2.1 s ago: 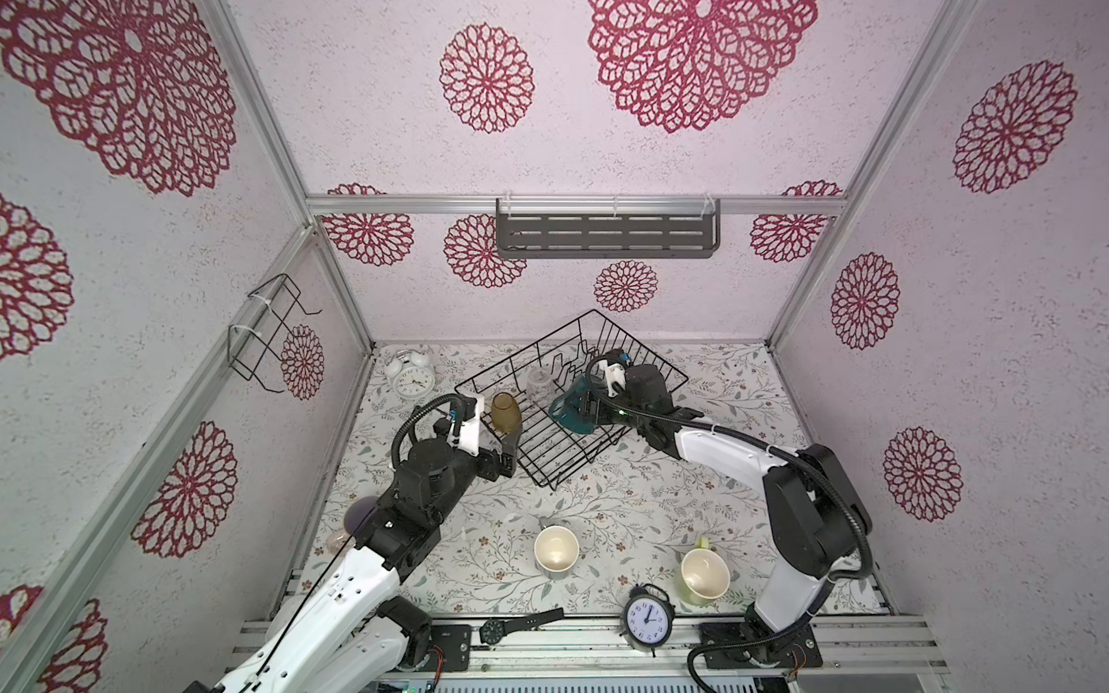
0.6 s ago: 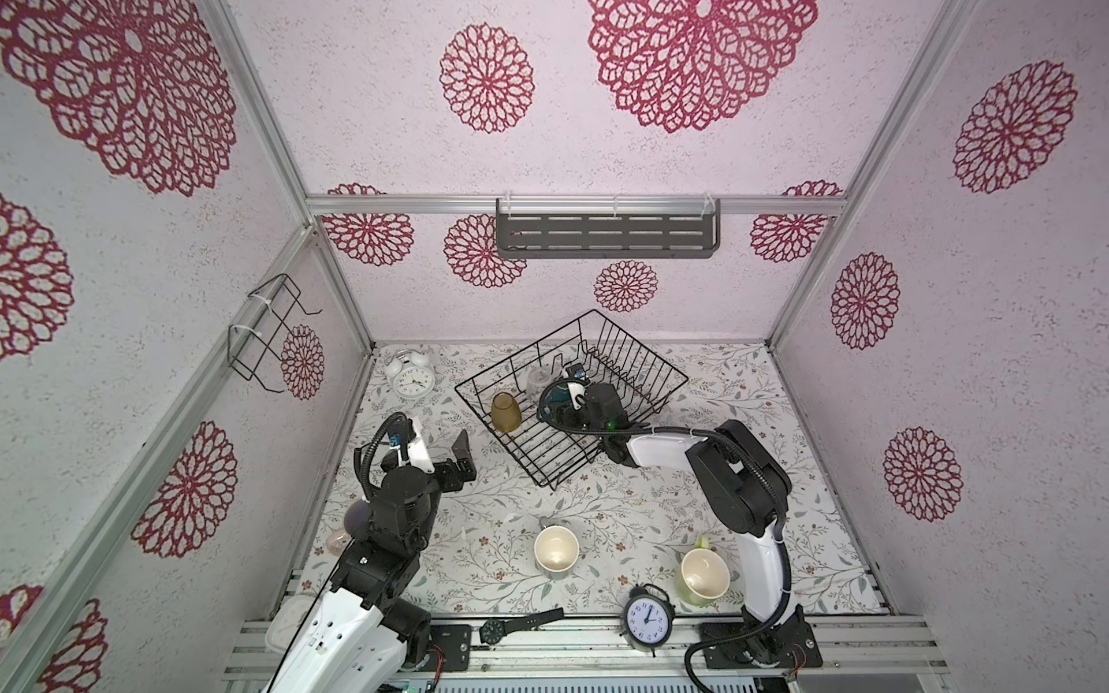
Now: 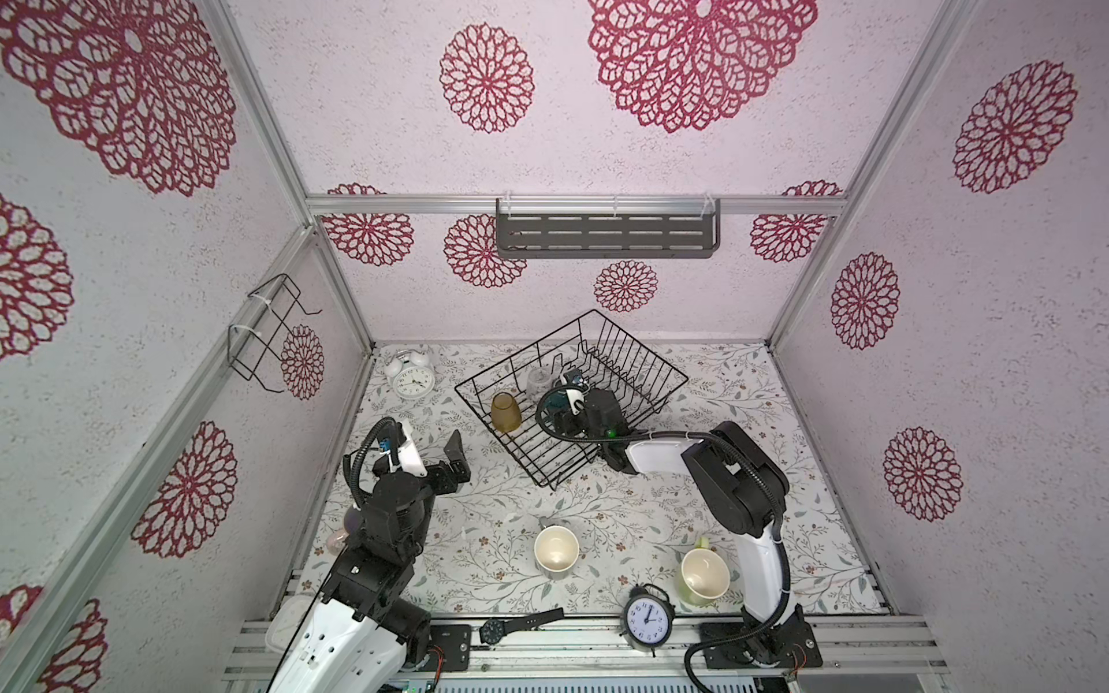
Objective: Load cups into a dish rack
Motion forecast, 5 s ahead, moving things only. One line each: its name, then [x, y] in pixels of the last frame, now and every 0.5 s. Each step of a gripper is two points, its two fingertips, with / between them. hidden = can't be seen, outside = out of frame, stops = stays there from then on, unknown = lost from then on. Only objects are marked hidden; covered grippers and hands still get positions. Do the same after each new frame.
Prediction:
pink mug: hidden hidden hidden [383, 535] [383, 535] [383, 535] [384, 529] [401, 491] [445, 445] [497, 417] [525, 404]
robot's left gripper: [408, 443]/[458, 433] [408, 444]/[457, 433] [391, 448]/[438, 425] [360, 503]/[401, 462] [355, 532]/[392, 490] [372, 529]/[399, 500] [389, 516]/[393, 512] [408, 477]/[412, 473] [447, 427]/[449, 424] [509, 417]/[512, 416] [533, 417]/[536, 419]
robot's right gripper: [549, 406]/[578, 391] [551, 410]/[584, 392] [553, 404]/[587, 383] [577, 396]/[616, 374] [584, 406]/[623, 384] [588, 404]/[628, 381] [595, 402]/[637, 380] [591, 419]/[627, 393] [587, 418]/[619, 399] [571, 387]/[577, 409] [566, 368]/[556, 407]

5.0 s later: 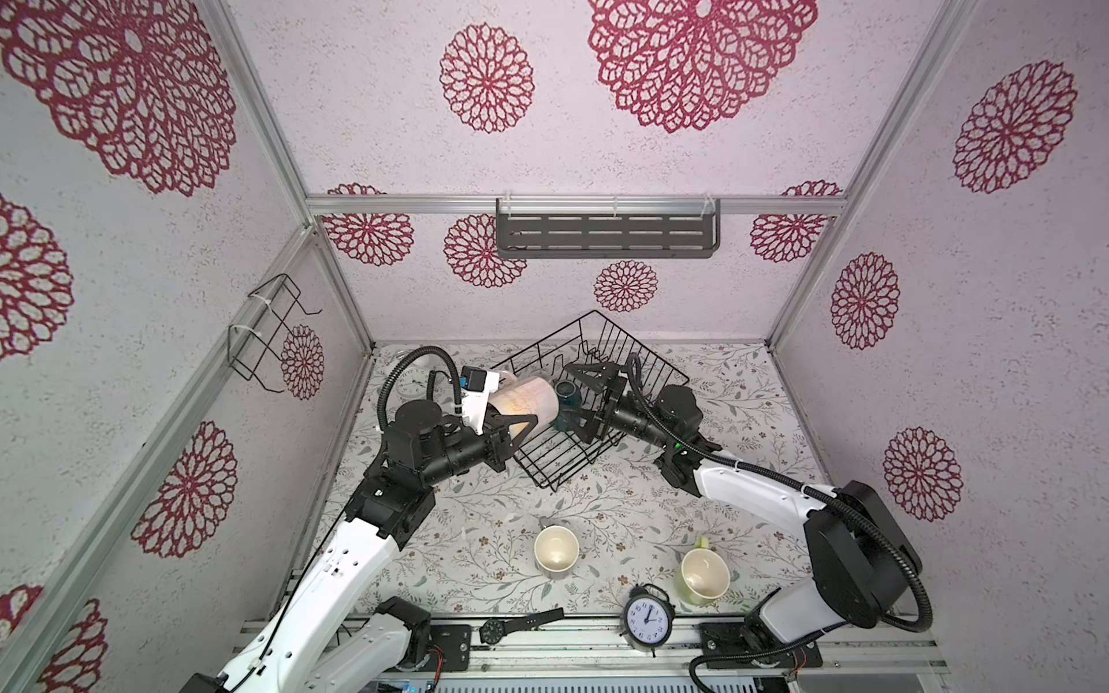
pink mug: [525, 404] [529, 397] [527, 392] [541, 395] [544, 399] [546, 409] [549, 423] [544, 438] [539, 431] [529, 426] [527, 428]
robot's left gripper: [533, 417]/[536, 419] [538, 418]/[542, 420] [537, 415]/[540, 418] [554, 408]/[557, 411] [558, 411]/[560, 414] [549, 410]/[567, 430] [476, 408]/[519, 420] [399, 448]/[443, 429] [392, 463]/[437, 443] stops
robot's right gripper: [566, 368]/[556, 407] [557, 366]/[549, 403] [554, 370]/[548, 406] [539, 373]/[533, 402] [544, 378]/[538, 401] [551, 379]/[547, 401] [548, 400]/[568, 406] [532, 432]/[560, 416] [528, 443]/[552, 420] [520, 442]/[541, 414] [519, 444]/[539, 415]

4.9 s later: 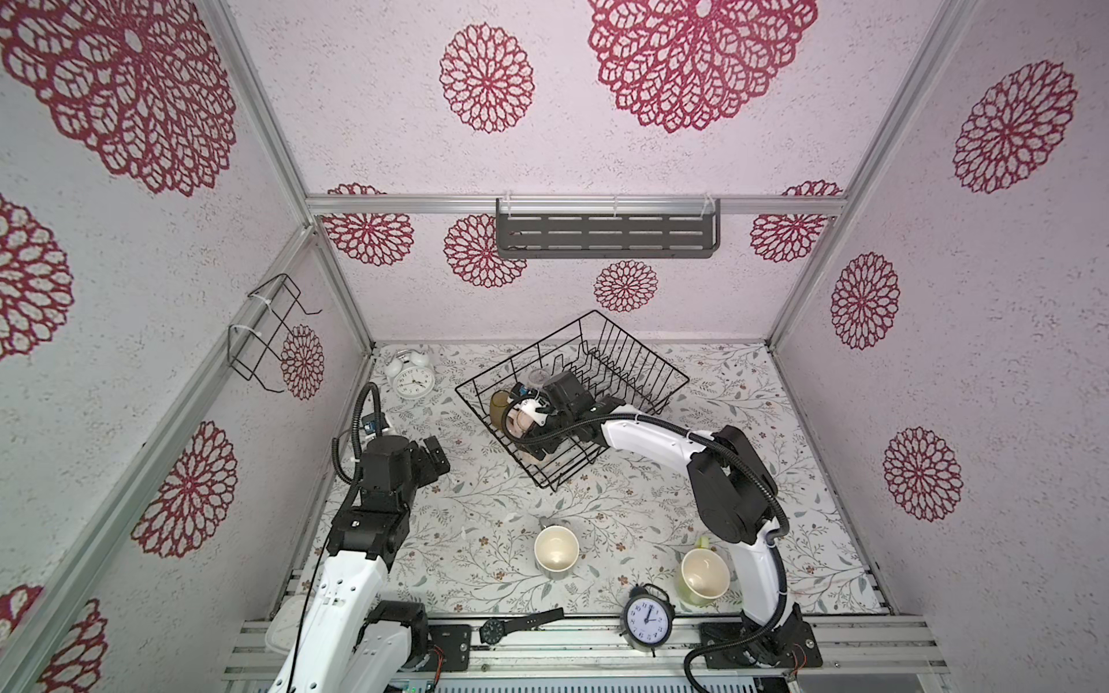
grey mug with cream interior: [556, 549] [556, 549] [556, 549] [556, 549] [556, 549] [556, 549] [552, 548] [550, 520] [550, 479] [551, 438] [553, 422]
robot's left gripper: [389, 460]/[435, 441] [391, 460]/[437, 440] [405, 451]/[448, 436] [480, 464]/[519, 465] [515, 531]/[560, 538] [524, 545]/[554, 547] [535, 554]/[544, 555] [531, 540]/[536, 541] [517, 455]/[522, 457] [529, 421]/[533, 423] [540, 405]/[543, 408]
robot's right gripper: [519, 443]/[539, 415] [515, 438]/[537, 406] [521, 417]/[547, 384] [599, 423]/[642, 400] [664, 426]/[714, 423] [660, 411]/[710, 410] [657, 410]/[706, 408] [653, 408]/[702, 404] [589, 382]/[621, 378] [572, 405]/[584, 414] [554, 416]/[554, 419]

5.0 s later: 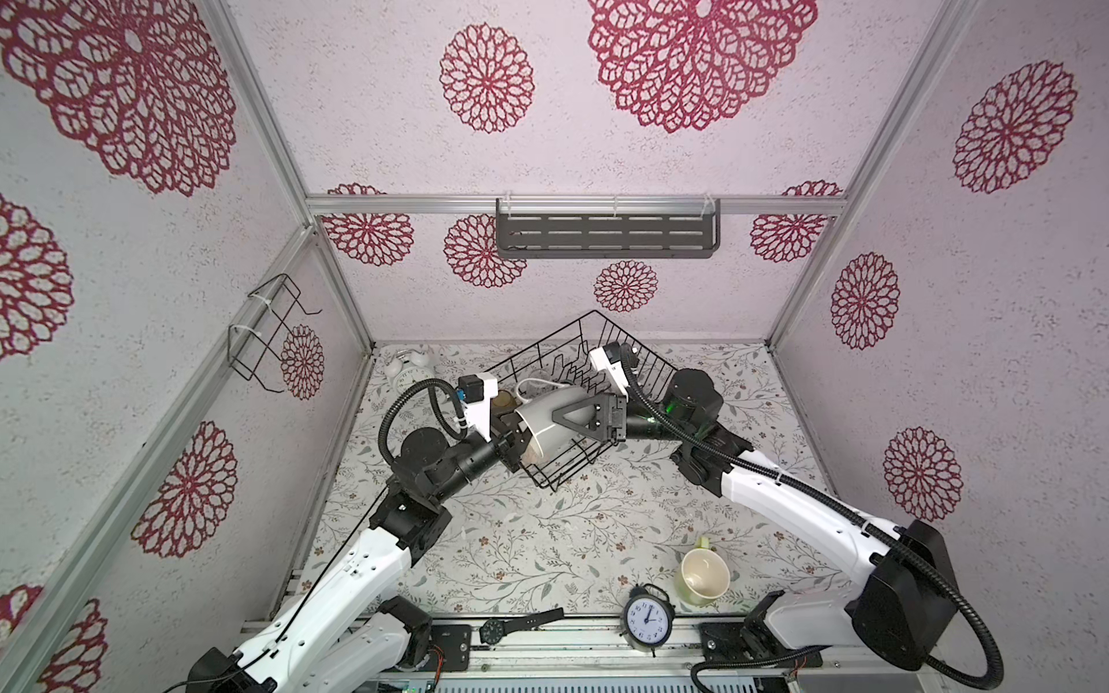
grey mug with cream interior: [553, 421] [553, 416] [553, 422] [577, 400] [600, 411] [596, 415] [591, 418] stops
robot's left gripper: [541, 405]/[544, 408] [547, 403]/[550, 405] [542, 398]/[556, 407] [514, 408]/[551, 423] [466, 420]/[512, 424] stops
robot's right gripper: [553, 416]/[552, 418] [547, 408]/[545, 411] [547, 410]/[546, 413] [566, 390]/[582, 391] [587, 411]/[619, 409] [581, 402]/[615, 399] [580, 413]/[615, 412] stops

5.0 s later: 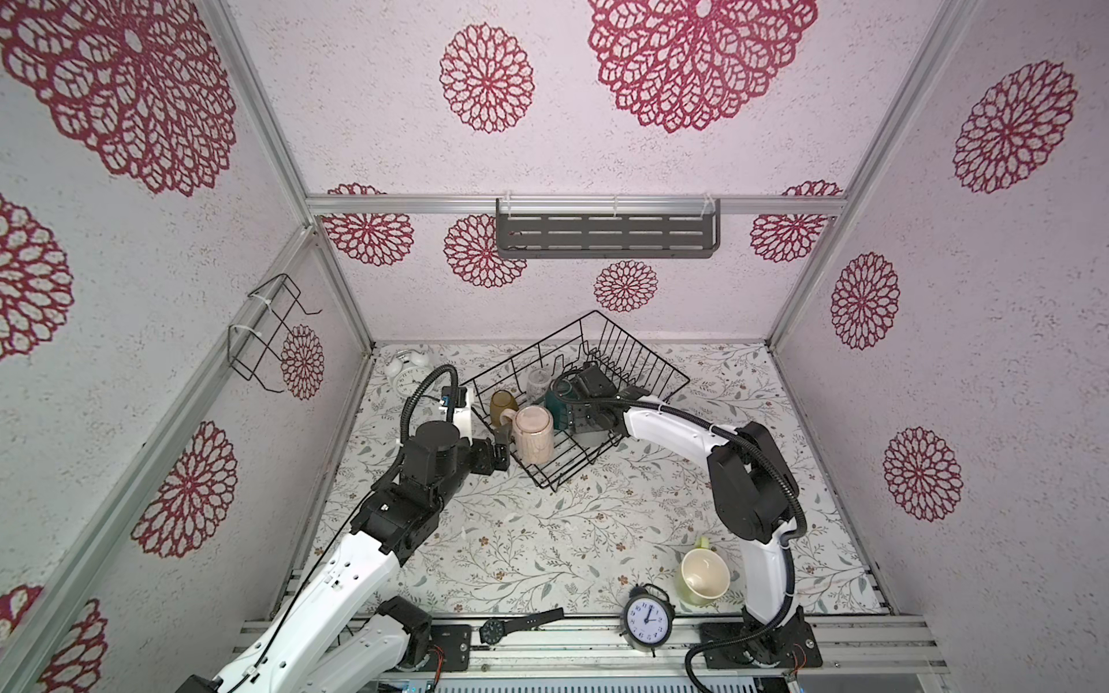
light green mug: [702, 573] [702, 573] [702, 573] [702, 573] [702, 573] [702, 573] [702, 573] [702, 572] [687, 559] [658, 534] [648, 528]
robot's left gripper: [462, 422]/[509, 426] [460, 421]/[508, 426] [458, 422]/[506, 427] [454, 423]/[502, 428] [449, 425]/[498, 429] [445, 412]/[496, 415] [446, 406]/[497, 407] [440, 409]/[491, 410] [432, 414]/[484, 414] [431, 420]/[482, 419] [512, 433]/[552, 451]
robot's right gripper: [575, 417]/[607, 413] [574, 418]/[606, 414] [574, 423]/[611, 416] [578, 421]/[617, 414] [590, 406]/[633, 400] [658, 466]/[706, 467] [687, 522]/[718, 530] [689, 538]/[704, 542] [684, 529]/[691, 531] [647, 495]/[654, 497] [636, 483]/[661, 487]

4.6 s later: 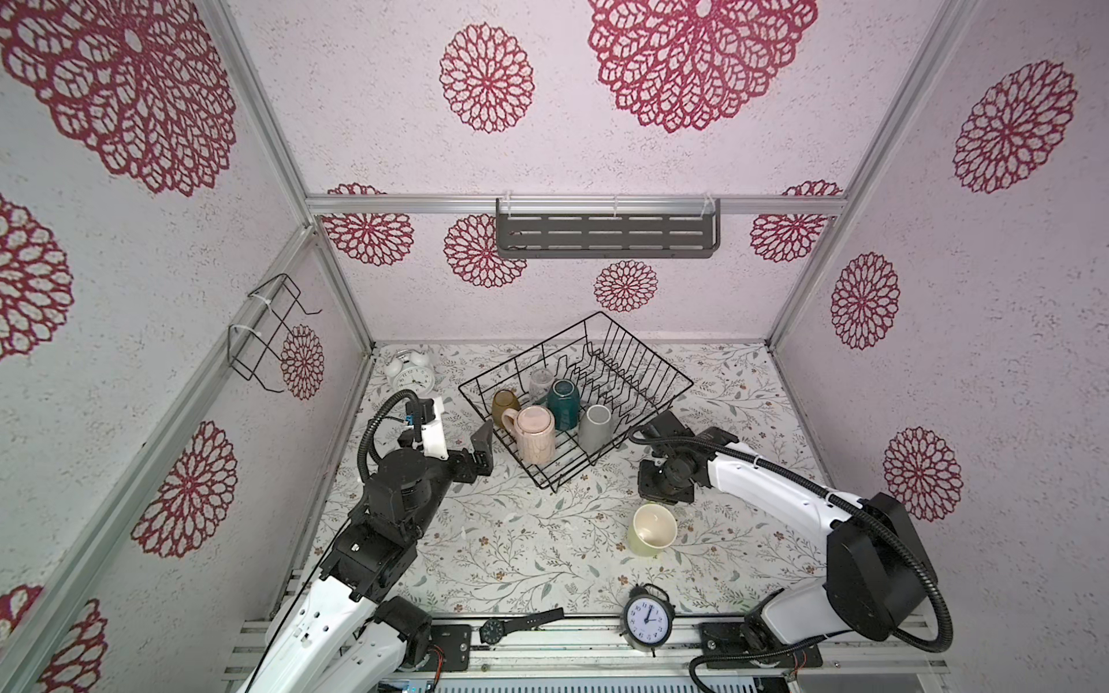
light green mug: [652, 528] [647, 528] [646, 528] [644, 528] [641, 528] [627, 516] [607, 473] [587, 430] [579, 429] stops
robot's left gripper: [441, 420]/[490, 423] [540, 445]/[577, 469] [602, 476]/[638, 499] [607, 492]/[642, 514] [614, 513]/[628, 524] [610, 507]/[614, 510] [574, 447]/[577, 448] [570, 428]/[573, 428] [563, 427]/[565, 427] stops
robot's right gripper: [646, 494]/[652, 496] [641, 476]/[669, 482] [707, 443]/[737, 459] [716, 454]/[756, 482] [721, 451]/[760, 481] [714, 445]/[753, 472] [689, 398]/[708, 415] [614, 405]/[612, 408] [589, 426]/[582, 430] [575, 426]/[568, 433] [570, 428]/[564, 436]

